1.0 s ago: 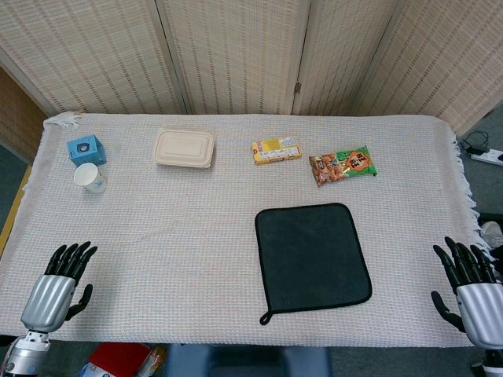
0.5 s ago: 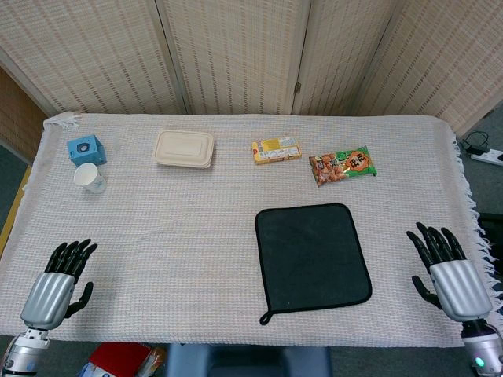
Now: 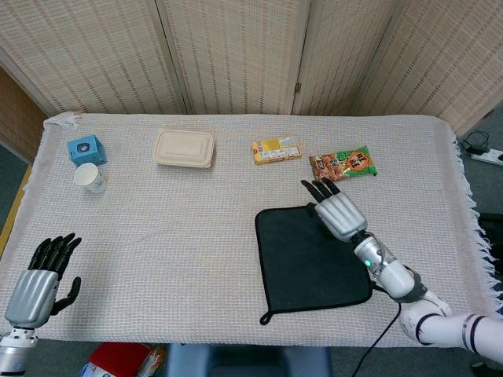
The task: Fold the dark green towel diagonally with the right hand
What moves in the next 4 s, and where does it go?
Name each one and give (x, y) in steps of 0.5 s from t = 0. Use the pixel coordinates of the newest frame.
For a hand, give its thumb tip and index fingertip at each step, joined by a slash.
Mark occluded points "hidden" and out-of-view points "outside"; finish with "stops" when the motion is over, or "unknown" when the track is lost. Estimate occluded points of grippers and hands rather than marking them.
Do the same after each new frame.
dark green towel with yellow underside: (312, 258) (312, 258) (312, 258) (312, 258) (314, 261) (324, 271) (328, 273) stops
left robot hand: (78, 278)/(80, 239) (62, 273)/(61, 233) (56, 272)/(54, 231) (57, 272)/(55, 231) (62, 274)/(60, 233) (75, 278)/(77, 239) (82, 281)/(85, 242) (82, 280)/(86, 241) (85, 281)/(90, 243)
right robot hand: (310, 205)/(302, 181) (266, 202)/(262, 179) (255, 206)/(251, 183) (256, 207)/(251, 187) (267, 221)/(261, 202) (326, 261)/(317, 242) (348, 271)/(339, 252) (365, 290)/(345, 263) (397, 285)/(384, 244)

